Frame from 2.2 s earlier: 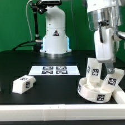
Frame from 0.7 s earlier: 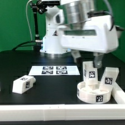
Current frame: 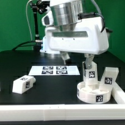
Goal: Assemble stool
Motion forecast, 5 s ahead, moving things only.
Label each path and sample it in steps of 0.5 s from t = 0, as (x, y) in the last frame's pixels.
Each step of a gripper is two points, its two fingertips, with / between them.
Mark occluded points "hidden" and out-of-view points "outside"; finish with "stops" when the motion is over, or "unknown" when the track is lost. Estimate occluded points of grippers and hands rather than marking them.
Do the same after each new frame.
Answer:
white tagged stool leg: (23, 84) (23, 84) (23, 84) (23, 84) (23, 84) (23, 84) (24, 84) (24, 84) (25, 79) (35, 62) (44, 62)
gripper: (69, 66)/(85, 68) (34, 72)/(50, 73) (29, 72)/(45, 74) (16, 75)/(31, 77) (13, 73)/(27, 75) (8, 75)/(21, 77) (13, 81)/(26, 84) (16, 85)/(27, 87) (18, 85)/(25, 86) (28, 64)/(36, 65) (35, 64)/(44, 65)

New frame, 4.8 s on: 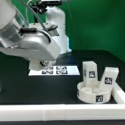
white tagged stool leg: (42, 62) (46, 62) (54, 65) (64, 67) (77, 70) (87, 71) (90, 71) (89, 72) (88, 72) (87, 73) (87, 74)
gripper: (36, 63)/(44, 64) (37, 64)/(46, 65) (48, 63)/(59, 64) (56, 66)/(68, 66) (67, 67)/(80, 67) (84, 67)/(98, 66) (86, 68)/(100, 67) (82, 67)/(96, 66) (82, 67)/(95, 67) (82, 68)/(95, 68) (81, 69)/(94, 69)

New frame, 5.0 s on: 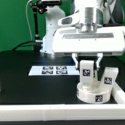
white tagged stool leg: (87, 74) (86, 77) (87, 78) (87, 79) (86, 79) (86, 79) (86, 79) (86, 79) (86, 79) stops
white tagged stool leg: (90, 74) (91, 74) (91, 74) stops
gripper: (81, 69)/(94, 69) (81, 72)/(93, 72) (81, 73)/(93, 73) (82, 75)/(94, 75) (78, 69)/(102, 69) (76, 62)/(100, 61) (75, 65)/(98, 64) (73, 66)/(95, 66) (77, 69)/(100, 69) (83, 71)/(95, 71) (83, 70)/(95, 71)

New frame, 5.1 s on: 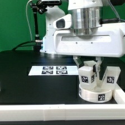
white tagged stool leg: (87, 79) (89, 79) (91, 79) (93, 79) (95, 79) (101, 78) (104, 78) stops
white tagged stool leg: (110, 79) (109, 76) (108, 75) (107, 74) (105, 73) (97, 72) (95, 72) stops
white tagged stool leg: (92, 73) (87, 73) (84, 73) (83, 73) (82, 74) (84, 77) stops
gripper: (84, 70)/(94, 71) (87, 70)/(93, 72) (93, 70)/(94, 73) (96, 70)/(94, 73) (99, 70)/(95, 73) (107, 69)/(102, 73) (109, 69)/(102, 73) (109, 60)/(105, 64) (104, 60)/(111, 64) (100, 60)/(117, 62) (93, 61)/(117, 61)

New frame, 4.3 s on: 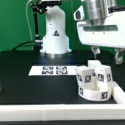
white tagged stool leg: (104, 78) (104, 78) (104, 78) (104, 78) (104, 78) (104, 78) (104, 77) (106, 77) (107, 77) (107, 77) (109, 78)
gripper: (101, 59)/(116, 62) (95, 61)/(118, 62) (94, 62)/(117, 61) (96, 64)/(116, 61) (100, 67)/(117, 64) (99, 71)/(116, 68) (102, 71)/(111, 69) (101, 71)/(111, 70) (102, 70)/(114, 71) (104, 69)/(113, 72) (105, 69)/(112, 72)

